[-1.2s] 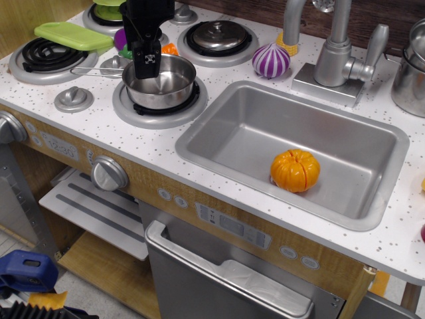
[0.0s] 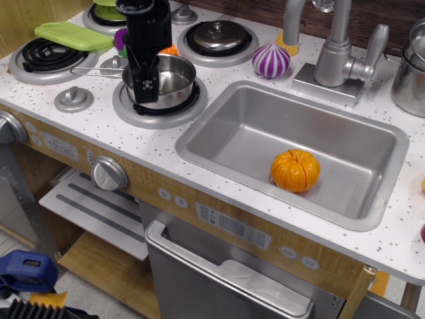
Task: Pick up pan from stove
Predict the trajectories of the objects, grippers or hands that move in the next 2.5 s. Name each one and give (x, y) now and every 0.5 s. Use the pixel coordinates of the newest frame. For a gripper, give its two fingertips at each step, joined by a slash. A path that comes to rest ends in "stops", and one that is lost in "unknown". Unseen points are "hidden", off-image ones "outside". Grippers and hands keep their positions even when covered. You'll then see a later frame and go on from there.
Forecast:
small steel pan with wire handle: (157, 81) (157, 81) (148, 82) (138, 82) (138, 74) (145, 65)
black robot gripper: (147, 101)/(147, 69) (149, 114)/(150, 84) (148, 114)/(148, 94) (145, 109)/(145, 98) (141, 93)/(141, 84) (145, 84)/(146, 75)

